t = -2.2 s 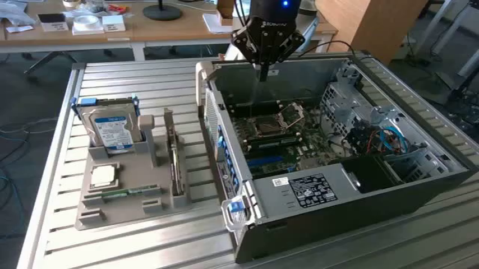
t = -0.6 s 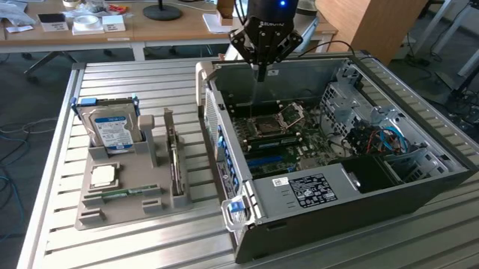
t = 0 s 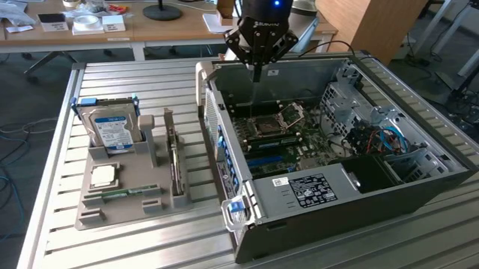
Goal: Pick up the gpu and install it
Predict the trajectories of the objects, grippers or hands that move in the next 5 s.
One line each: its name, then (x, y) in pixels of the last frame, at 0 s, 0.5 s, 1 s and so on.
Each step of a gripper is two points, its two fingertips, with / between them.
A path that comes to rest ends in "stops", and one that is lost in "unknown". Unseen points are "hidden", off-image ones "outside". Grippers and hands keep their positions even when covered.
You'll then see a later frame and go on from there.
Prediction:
gripper: (254, 80)/(253, 80) (250, 80)/(250, 80) (247, 80)/(246, 80) (242, 81)/(242, 81) (236, 81)/(236, 81) (231, 82)/(230, 82) (226, 82)/(226, 82) (221, 83)/(220, 83) (215, 83)/(215, 83) (211, 84)/(211, 84) (207, 84)/(207, 84)

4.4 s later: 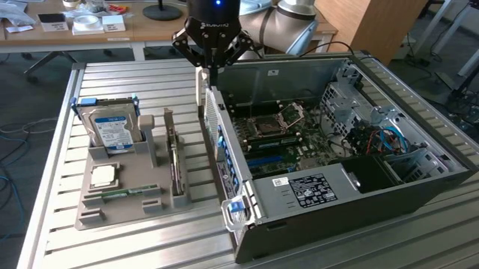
gripper: (212, 84)/(212, 84) (208, 84)/(208, 84) (204, 85)/(204, 85) (199, 85)/(199, 85) (193, 86)/(193, 86) (187, 86)/(187, 86) (183, 87)/(183, 87) (178, 87)/(177, 87) (173, 88)/(173, 88) stops

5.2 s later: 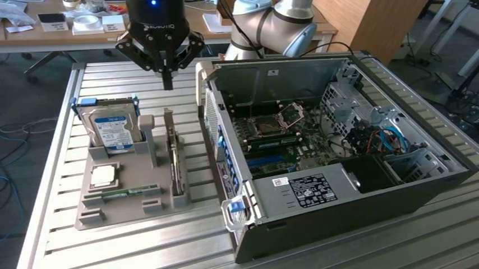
gripper: (169, 88)/(169, 88) (166, 89)/(165, 89) (166, 89)/(165, 89) (166, 92)/(166, 92) (166, 95)/(166, 96) (166, 99)/(166, 99) (166, 103)/(165, 103) (164, 106)/(164, 106) stops

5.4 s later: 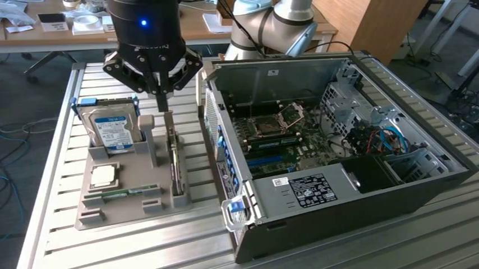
gripper: (164, 110)/(164, 110) (164, 112)/(164, 112) (165, 112)/(164, 112) (165, 113)/(164, 113) (165, 113)/(164, 113) (164, 113)/(164, 113) (164, 113)/(163, 113) (164, 113)/(163, 113) (164, 113)/(163, 113) (167, 113)/(160, 114) (173, 112)/(154, 114)

